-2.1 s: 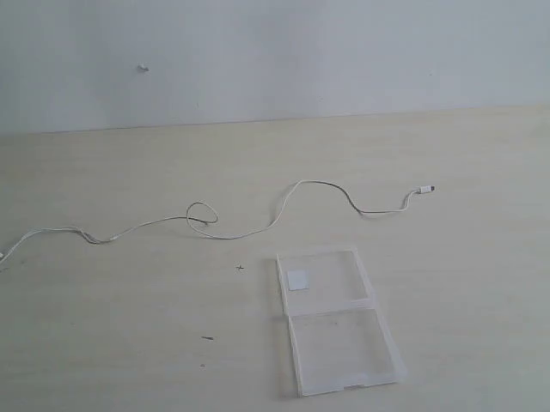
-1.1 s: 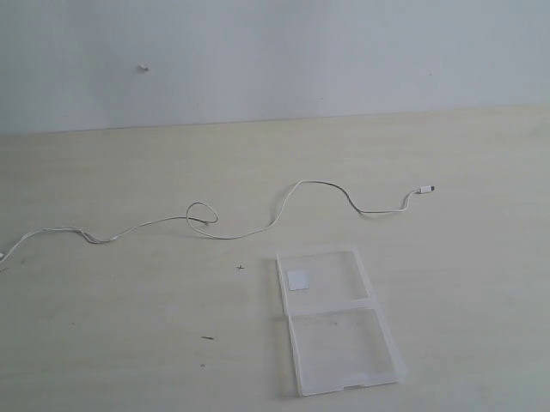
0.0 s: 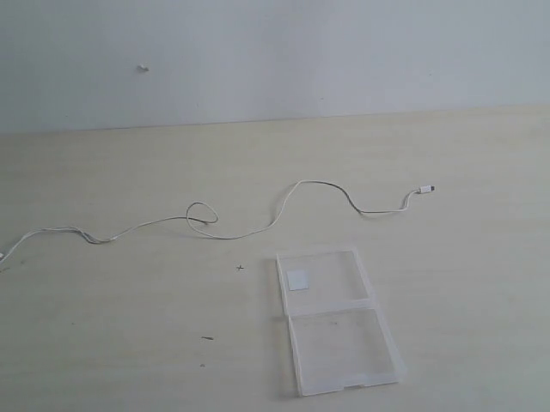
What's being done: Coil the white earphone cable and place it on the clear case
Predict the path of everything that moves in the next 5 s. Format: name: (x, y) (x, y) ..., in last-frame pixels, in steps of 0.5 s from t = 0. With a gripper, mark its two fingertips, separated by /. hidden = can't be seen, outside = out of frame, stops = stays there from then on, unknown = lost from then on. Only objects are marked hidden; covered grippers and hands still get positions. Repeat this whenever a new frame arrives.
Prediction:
white earphone cable: (217, 220) (217, 220) (217, 220) (217, 220) (217, 220) (217, 220) (218, 219) (222, 209) (190, 178) (100, 150) (65, 193)
robot's left gripper: outside (88, 147)/(120, 159) (197, 180)/(223, 210) (187, 196)/(210, 229) (184, 192)/(207, 225) (188, 188)/(211, 220) (199, 208)/(213, 229) (220, 182)/(220, 183) (179, 79)/(180, 80) outside outside

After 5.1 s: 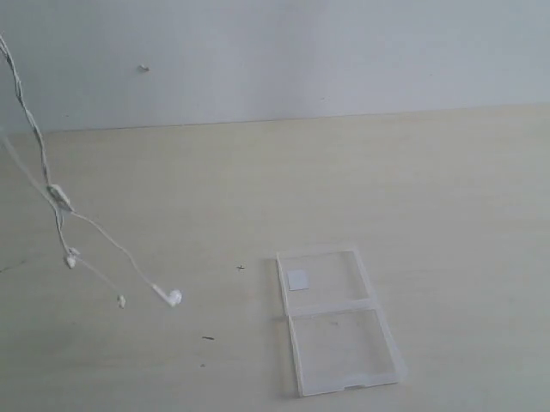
white earphone cable: (58, 202) (29, 313) (2, 410) (39, 330) hidden (17, 391) hidden hidden (150, 146) (183, 151) (224, 157)
robot's right gripper: outside outside outside outside outside (379, 23)/(379, 23) (209, 182)/(224, 151) (88, 250)/(121, 195) (140, 167)/(175, 125) (199, 59)/(255, 15) (215, 77)/(276, 29)

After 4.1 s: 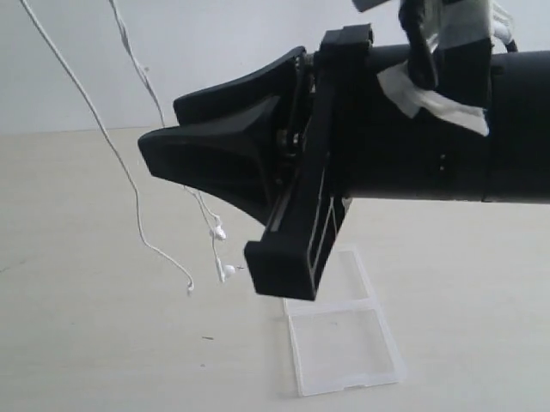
white earphone cable: (150, 146) (191, 152) (232, 158) (263, 164) (252, 172) (241, 179) (234, 179) (233, 185) (230, 200) (226, 192) (219, 177)
robot's right gripper: (149, 157)/(184, 117) (211, 50)/(273, 5) (215, 78)/(275, 29) (203, 109)/(260, 57) (191, 144)/(245, 89) (180, 174)/(232, 122) (179, 177)/(226, 128) (178, 175)/(225, 127) (190, 162)/(200, 151) (196, 151)/(197, 150) (215, 132)/(216, 131)

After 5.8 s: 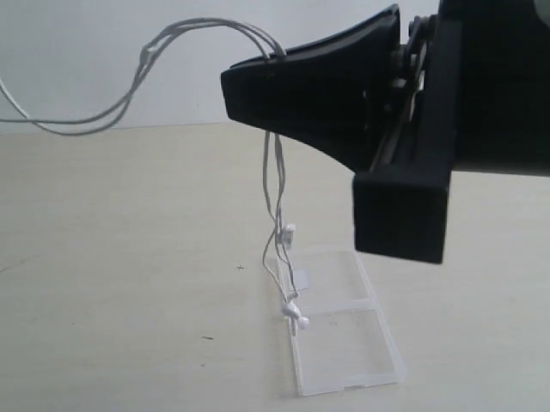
white earphone cable: (211, 137) (202, 172) (228, 150) (262, 180) (239, 215) (262, 233) (216, 276) (234, 250) (216, 256) (210, 231) (196, 213)
robot's left gripper: outside (27, 80)/(27, 81) (42, 118)/(50, 148) (21, 118)/(45, 194) (14, 124)/(39, 199) (32, 97)/(63, 164) (37, 96)/(67, 160) (58, 97)/(77, 140) (76, 96)/(83, 128) (76, 87)/(86, 142) (75, 95)/(82, 155)
robot's right gripper: (233, 91)/(234, 90) (233, 90)/(234, 89) (239, 82)/(240, 82) (241, 80)/(242, 79) (242, 98)/(243, 98) (227, 153)/(228, 152) (204, 198)/(205, 197) (207, 184)/(208, 184) (194, 171)/(195, 170) (179, 149)/(180, 148) (170, 125)/(170, 124)

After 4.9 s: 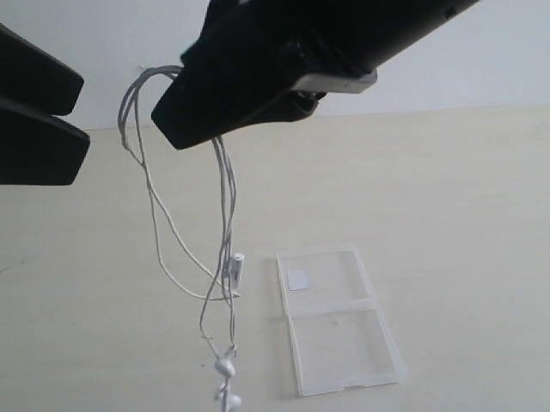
white earphone cable: (196, 219) (196, 187) (180, 180) (163, 173) (147, 166) (129, 161) (111, 156) (110, 159) (112, 165) (113, 169) (133, 150)
robot's left gripper: (75, 96)/(82, 155) (83, 107)/(102, 175) (131, 153)/(155, 222) (137, 127)/(165, 193) (139, 124)/(167, 188) (143, 127)/(166, 180) (147, 126)/(168, 173) (154, 138)/(156, 141) (148, 148)/(150, 152) (147, 142)/(149, 146) (145, 147)/(151, 157)
robot's right gripper: (171, 126)/(172, 126) (152, 69)/(152, 68) (138, 76)/(139, 75) (94, 42)/(96, 41) (77, 6)/(78, 6) outside outside outside outside outside outside

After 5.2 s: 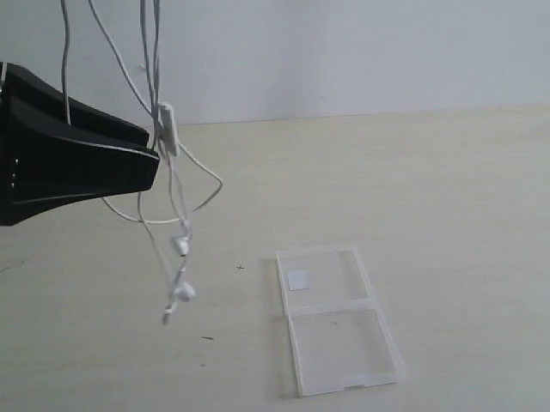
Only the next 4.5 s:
white earphone cable: (146, 137) (159, 142) (155, 135) (136, 133) (121, 140) (120, 143) (122, 146) (115, 134) (108, 118) (86, 114)
robot's left gripper: (141, 145)/(154, 169) (140, 128)/(162, 169) (138, 116)/(165, 156) (140, 108)/(167, 144) (147, 111)/(171, 145) (158, 139)/(173, 171) (169, 145)/(186, 173) (163, 110)/(185, 127) (166, 98)/(168, 99) (129, 74)/(130, 75)

